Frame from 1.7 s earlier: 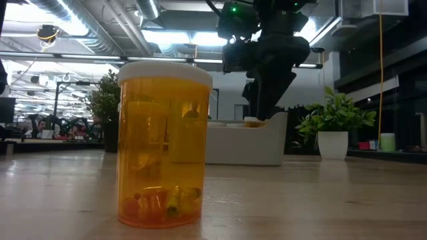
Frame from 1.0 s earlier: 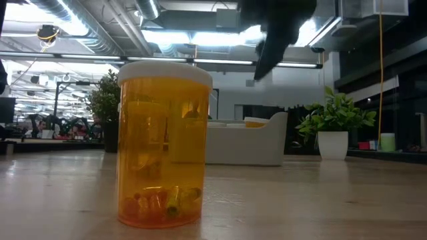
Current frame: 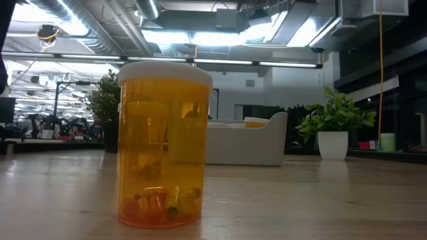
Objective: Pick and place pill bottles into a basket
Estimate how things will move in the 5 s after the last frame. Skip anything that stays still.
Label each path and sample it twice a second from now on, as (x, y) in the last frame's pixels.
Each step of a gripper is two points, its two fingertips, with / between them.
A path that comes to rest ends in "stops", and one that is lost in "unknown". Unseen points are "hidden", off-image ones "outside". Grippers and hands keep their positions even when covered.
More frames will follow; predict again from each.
robot's right gripper: outside outside outside outside outside/(426, 81) outside/(413, 75) outside/(423, 78) outside outside outside outside

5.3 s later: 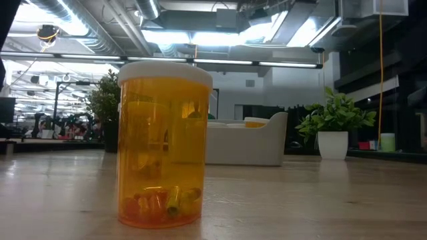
orange pill bottle: hidden hidden (395, 58) (334, 52) (278, 72) (266, 100) (263, 109) (262, 110) (263, 113) hidden hidden
robot's right gripper: outside outside outside (323, 43)/(308, 53) (277, 78)/(269, 81) (268, 111)/(260, 112) (264, 115)/(257, 116) (263, 115)/(257, 116) (263, 115)/(257, 117) (264, 130)/(258, 131) (262, 137)/(255, 137)

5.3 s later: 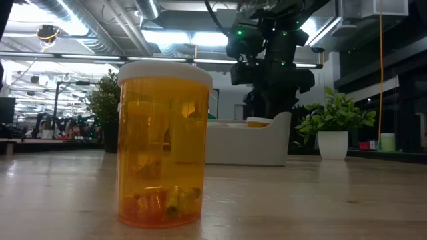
robot's left gripper: outside outside outside outside (134, 40)/(125, 27) (136, 55)/(123, 22) (138, 88)/(127, 66) (150, 117)/(147, 111) (155, 126)/(152, 121) (145, 138)/(139, 136) (147, 138)/(145, 137)
robot's right gripper: (264, 136)/(255, 137) (257, 107)/(247, 112) (273, 57)/(264, 68) outside outside outside outside outside stops

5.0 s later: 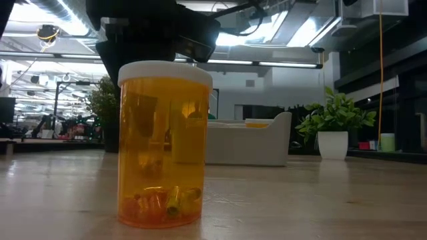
orange pill bottle: (145, 140) (152, 135) (182, 84) (209, 52) (205, 67) (203, 81) (201, 95) (199, 105) (200, 106) (202, 107) (208, 107)
robot's left gripper: (147, 138)/(145, 137) (153, 136)/(154, 134) (188, 85)/(191, 79) (210, 51)/(214, 47) (207, 67)/(210, 67) (206, 82)/(208, 82) (203, 102)/(205, 103) (203, 108)/(206, 109) (206, 107)/(208, 109) (206, 107)/(208, 109) (212, 107)/(215, 109)

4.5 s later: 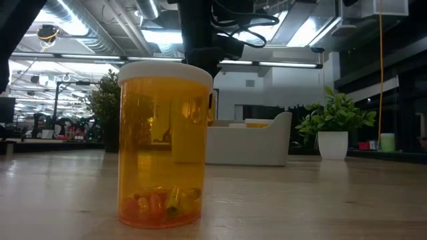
orange pill bottle: (202, 107) (208, 107) (201, 117) (204, 117) (197, 124) (195, 127) (195, 127) hidden hidden hidden hidden
robot's left gripper: (206, 107)/(208, 109) (212, 107)/(215, 109) (206, 117)/(208, 120) (209, 117)/(212, 119) (200, 126)/(203, 128) (200, 127)/(203, 129) (200, 127)/(204, 129) (200, 127)/(204, 129) (199, 123)/(204, 125) (213, 70)/(220, 68) outside
robot's right gripper: outside outside outside outside outside outside outside outside outside outside (263, 3)/(254, 18)

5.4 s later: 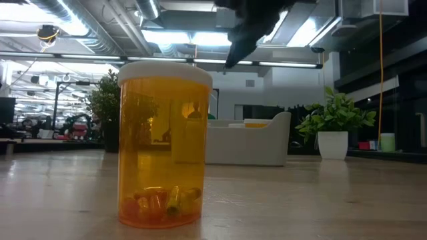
robot's right gripper: (234, 54)/(227, 67) (216, 82)/(215, 92) (216, 88)/(215, 98) (214, 102)/(215, 110) (211, 114)/(213, 122) (208, 126)/(211, 133) (207, 141)/(210, 146) (202, 141)/(206, 146) (203, 145)/(206, 149) (203, 145)/(206, 148) (200, 134)/(203, 138)

